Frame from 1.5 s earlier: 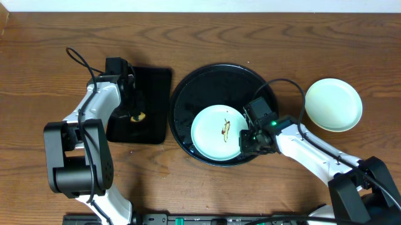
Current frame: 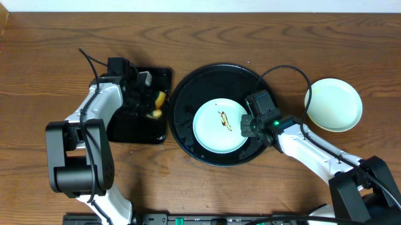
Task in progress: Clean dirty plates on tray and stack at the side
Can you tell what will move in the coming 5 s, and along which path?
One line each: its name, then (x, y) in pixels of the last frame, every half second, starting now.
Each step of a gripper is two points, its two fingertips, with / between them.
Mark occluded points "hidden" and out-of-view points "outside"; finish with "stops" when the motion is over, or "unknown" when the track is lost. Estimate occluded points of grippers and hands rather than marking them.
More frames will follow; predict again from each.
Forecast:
yellow and green sponge: (157, 105) (151, 101) (145, 97) (139, 91) (132, 75) (125, 64) (129, 78) (145, 97) (181, 97) (221, 106) (231, 120)
robot's left gripper: (156, 106)/(157, 106) (143, 109)/(144, 109) (145, 101)/(146, 101) (142, 93)/(143, 93) (135, 78)/(136, 78) (128, 65)/(129, 65) (133, 85)/(134, 84) (143, 98)/(144, 98) (184, 95)/(185, 95) (222, 112)/(223, 112) (233, 126)/(234, 126)

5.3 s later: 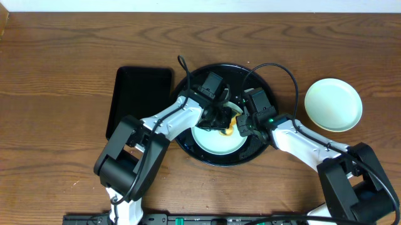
yellow and green sponge: (229, 124) (222, 124) (215, 124) (212, 121) (203, 116) (185, 109) (160, 97) (147, 96) (150, 106) (148, 108) (145, 108)
robot's left gripper: (229, 127)/(230, 127) (206, 117)/(208, 117) (217, 130)/(218, 130) (228, 136)/(229, 136) (198, 120)/(199, 120) (186, 106)/(187, 106) (161, 97)/(162, 97) (147, 95)/(148, 95) (149, 106)/(150, 106) (152, 108)/(153, 108) (139, 104)/(140, 104)
robot's right gripper: (244, 120)/(244, 120) (244, 120)/(244, 120) (244, 121)/(244, 121) (244, 121)/(244, 121) (242, 121)/(242, 121) (241, 122)/(241, 122) (241, 121)/(242, 121) (242, 120)/(242, 120) (250, 108)/(250, 108) (246, 113)/(249, 112) (245, 115)/(249, 114)

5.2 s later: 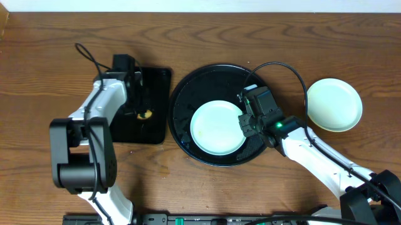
pale green plate: (218, 128) (218, 128) (218, 128) (216, 131) (219, 126) (229, 108) (230, 93) (223, 86) (232, 84) (266, 80) (311, 81)
robot's right gripper: (246, 116)/(249, 114) (245, 117)/(250, 116) (241, 128)/(248, 126) (243, 131)/(243, 131) (244, 115)/(244, 115) (252, 91)/(252, 91) (249, 74)/(249, 74) (237, 70)/(237, 70) (241, 70)/(241, 70) (293, 66)/(293, 66) (341, 83)/(341, 83)

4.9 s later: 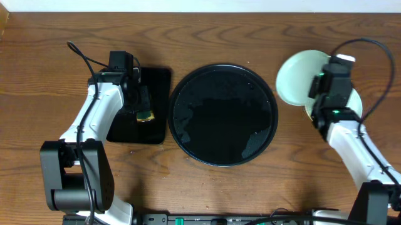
pale green plate: (305, 77) (335, 96) (333, 104) stops
robot's left gripper: (139, 107)/(152, 104) (139, 107)/(152, 104) (139, 107)/(152, 104) (139, 106)/(153, 104) (144, 106)/(160, 106) (145, 127)/(161, 126) (132, 134)/(156, 135) (126, 135)/(153, 138) stops
robot's right gripper: (333, 78)/(333, 78) (366, 107)/(366, 107) (359, 112)/(365, 116) (314, 99)/(331, 107) (262, 104)/(289, 98) (264, 117)/(293, 116) (274, 117)/(306, 114) (281, 128)/(315, 126) (282, 131)/(315, 128) (285, 125)/(319, 122) (301, 120)/(338, 120)

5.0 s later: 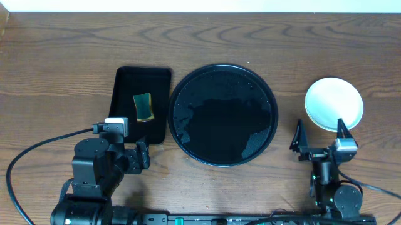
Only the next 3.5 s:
robot's left gripper: (126, 136)/(153, 138) (126, 135)/(153, 138) (126, 136)/(153, 138) (126, 136)/(153, 138) (124, 134)/(151, 137) (120, 126)/(146, 129) stops
robot's right gripper: (301, 120)/(338, 120) (296, 128)/(331, 128) (294, 128)/(328, 128) stops

